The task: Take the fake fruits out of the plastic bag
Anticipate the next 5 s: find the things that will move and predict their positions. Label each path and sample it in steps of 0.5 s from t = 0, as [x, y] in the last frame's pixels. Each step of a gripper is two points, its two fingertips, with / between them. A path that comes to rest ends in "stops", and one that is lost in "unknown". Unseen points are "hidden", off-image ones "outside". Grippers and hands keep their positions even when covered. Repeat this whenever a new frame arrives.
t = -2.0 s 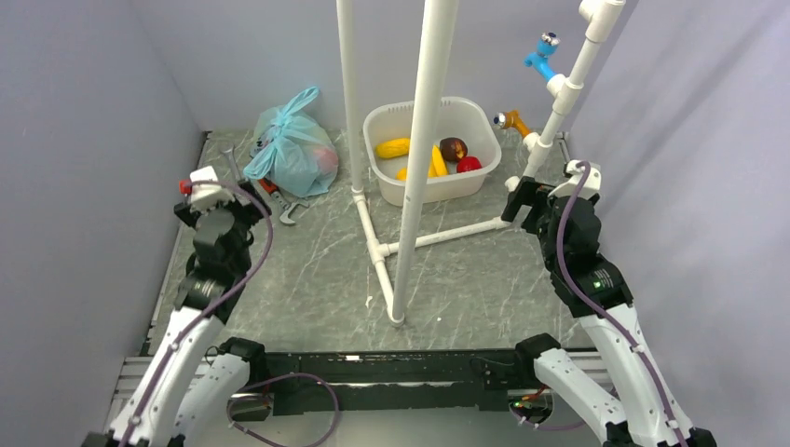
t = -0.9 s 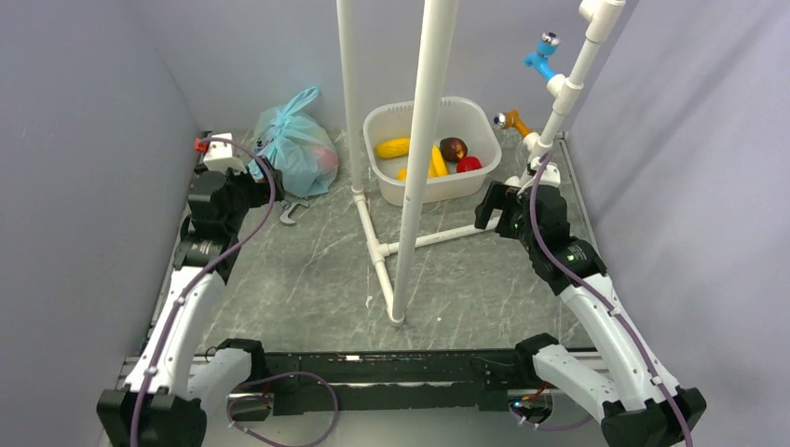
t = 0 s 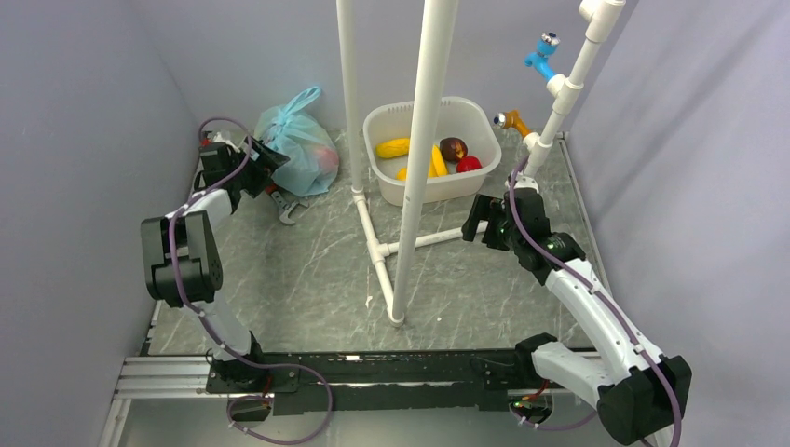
light blue plastic bag: [295, 149] [298, 149] [302, 149] [304, 163] [312, 210] [317, 240] [320, 248] [320, 248] [320, 248] [321, 251] [323, 256]
robot's left gripper: [271, 179]/[288, 158] [278, 173]/[289, 160] [287, 164]/[287, 164] [292, 167]/[292, 167] [300, 225]/[300, 225] [314, 264]/[315, 263] [287, 245]/[309, 244] [283, 226]/[306, 226] [294, 234]/[310, 236] [310, 242]/[310, 242] [315, 252]/[315, 252]
robot's right gripper: [465, 227]/[500, 235] [465, 224]/[499, 232] [464, 225]/[498, 233] [466, 226]/[500, 235] [458, 232]/[492, 239] [441, 241]/[471, 247] [413, 253]/[444, 257] [397, 250]/[425, 254] [375, 239]/[401, 241] [359, 243]/[384, 244] [339, 245]/[360, 243]

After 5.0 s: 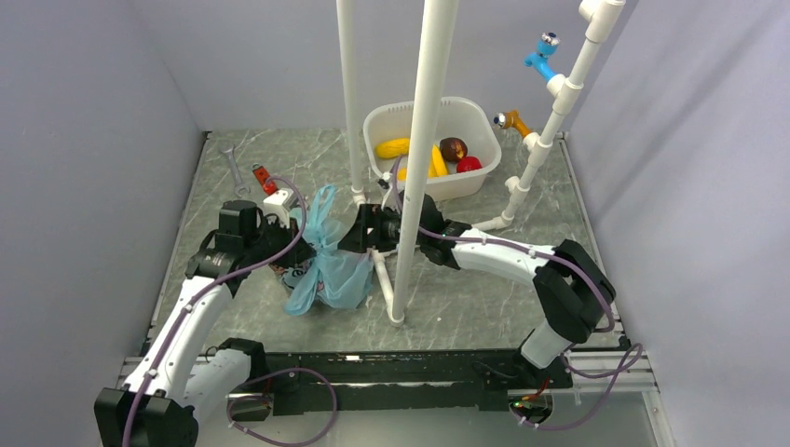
robot's left gripper: [315, 252]/[315, 252] [318, 252]/[318, 252] [317, 252]/[317, 252] [307, 246]/[307, 246] [286, 238]/[286, 238] [294, 239]/[294, 239] [297, 239]/[297, 239] [299, 239]/[299, 239] [299, 240]/[299, 240] [292, 239]/[292, 239] [288, 239]/[288, 239]
robot's right gripper: [338, 246]/[359, 244] [324, 256]/[340, 252] [327, 257]/[336, 255] [342, 253]/[342, 253] [365, 252]/[365, 252] [353, 247]/[368, 242] [325, 246]/[339, 237] [321, 252]/[333, 244] [328, 251]/[329, 251] [354, 245]/[355, 245] [365, 248]/[366, 248]

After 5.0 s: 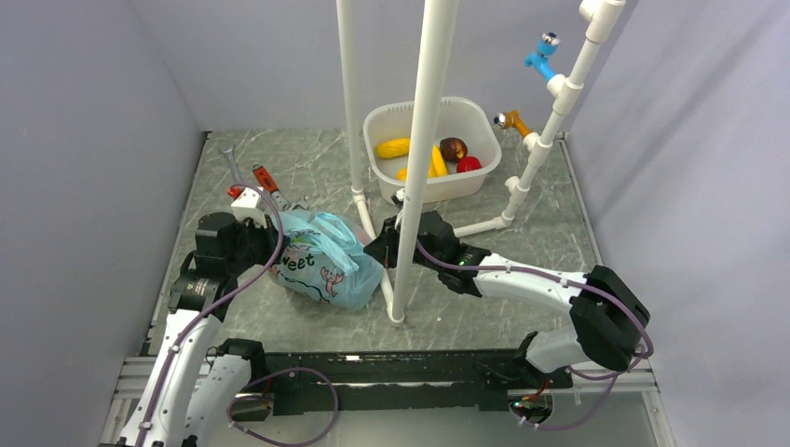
robot's left gripper: [288, 239]/[288, 239] [285, 238]/[297, 240] [288, 226]/[316, 239] [318, 235]/[339, 261] [328, 231]/[344, 244] [310, 214]/[337, 238] [315, 216]/[342, 241] [322, 232]/[333, 242] [290, 216]/[290, 216] [252, 216]/[252, 216] [235, 216]/[278, 219]
robot's right gripper: [365, 248]/[366, 247] [337, 244]/[355, 233] [343, 241]/[344, 240] [351, 243]/[351, 243] [350, 244]/[351, 244] [350, 244]/[351, 244] [351, 245]/[351, 244] [351, 244]/[351, 244] [352, 244]/[352, 244] [370, 244]/[370, 244] [368, 248]/[368, 248]

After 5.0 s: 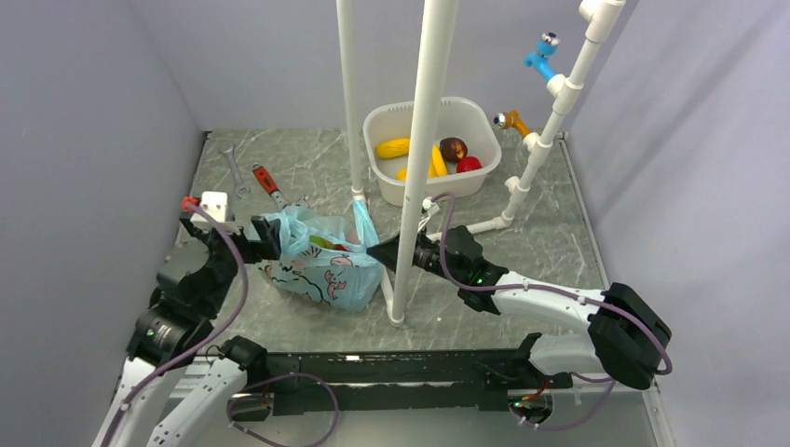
light blue plastic bag: [321, 257] [324, 258] [324, 255] [317, 241] [289, 225] [299, 252] stops
robot's left gripper: [235, 216]/[278, 219] [275, 224]/[311, 244] [265, 232]/[280, 238] [249, 190]/[249, 190] [204, 200]/[204, 200] [238, 264]/[238, 264] [266, 298]/[266, 298] [256, 317]/[256, 317] [232, 305]/[262, 307] [273, 218]/[309, 229] [300, 229]/[330, 247]
robot's right gripper: [368, 249]/[368, 248] [366, 255]/[366, 254] [363, 253]/[364, 252] [362, 198]/[363, 198] [348, 175]/[348, 175] [370, 252]/[371, 252] [355, 244]/[377, 228] [354, 236]/[367, 226] [363, 217]/[363, 217] [357, 227]/[371, 221] [358, 238]/[384, 237]

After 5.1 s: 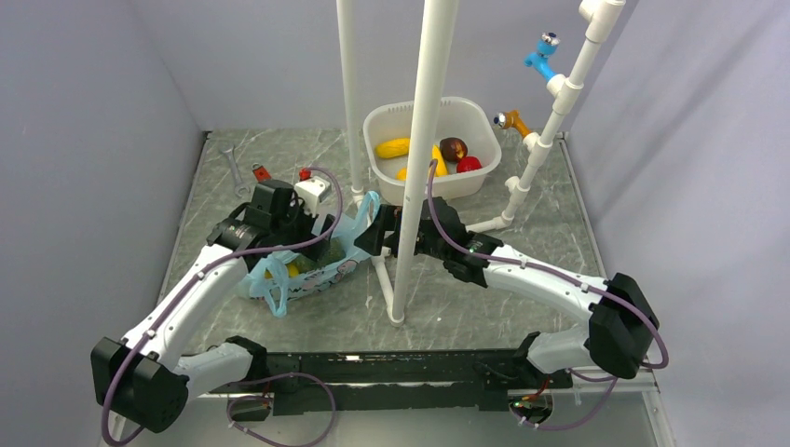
robot's left gripper: [298, 228]/[328, 246] [310, 233]/[317, 237] [307, 221]/[307, 221] [283, 218]/[283, 218] [263, 223]/[301, 232] [267, 248]/[301, 253] [256, 244]/[289, 248] [284, 271]/[314, 289] [289, 277]/[321, 293] [255, 276]/[255, 276] [217, 280]/[249, 278]
robot's right gripper: [356, 241]/[382, 241] [351, 251]/[373, 254] [354, 255]/[360, 256] [362, 265]/[362, 265] [359, 273]/[374, 270] [346, 279]/[367, 276] [353, 278]/[362, 277] [349, 281]/[372, 272] [351, 266]/[374, 258] [368, 263]/[370, 263] [363, 263]/[366, 262]

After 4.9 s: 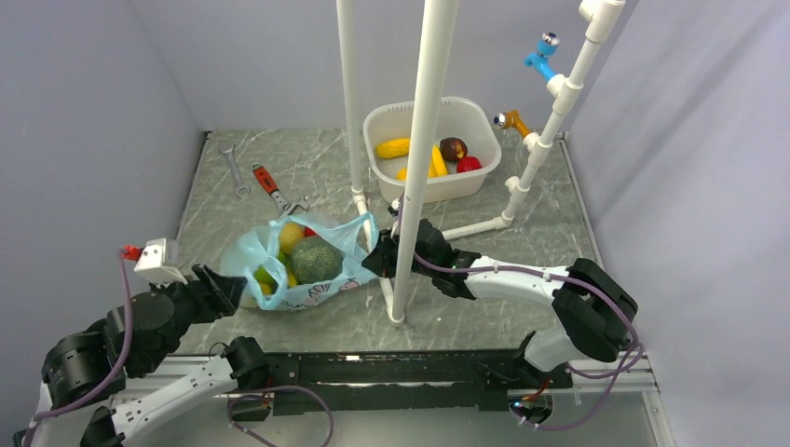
light blue plastic bag: [300, 262] [302, 267] [302, 267] [302, 268] [303, 268] [308, 270] stops
robot's left gripper: [218, 280]/[245, 277] [249, 233]/[295, 244] [275, 268]/[314, 284] [272, 275]/[284, 277] [245, 263]/[245, 263] [268, 270]/[268, 270] [285, 272]/[285, 272] [304, 275]/[304, 275] [298, 279]/[298, 279] [257, 268]/[280, 265] [284, 227]/[326, 241]
robot's right gripper: [362, 263]/[365, 261] [364, 267]/[368, 266] [364, 267]/[368, 265] [365, 266]/[369, 264] [371, 272]/[376, 270] [363, 267]/[385, 257] [349, 238]/[366, 224] [323, 262]/[331, 249] [329, 286]/[336, 278] [341, 306]/[346, 301] [343, 295]/[350, 289]

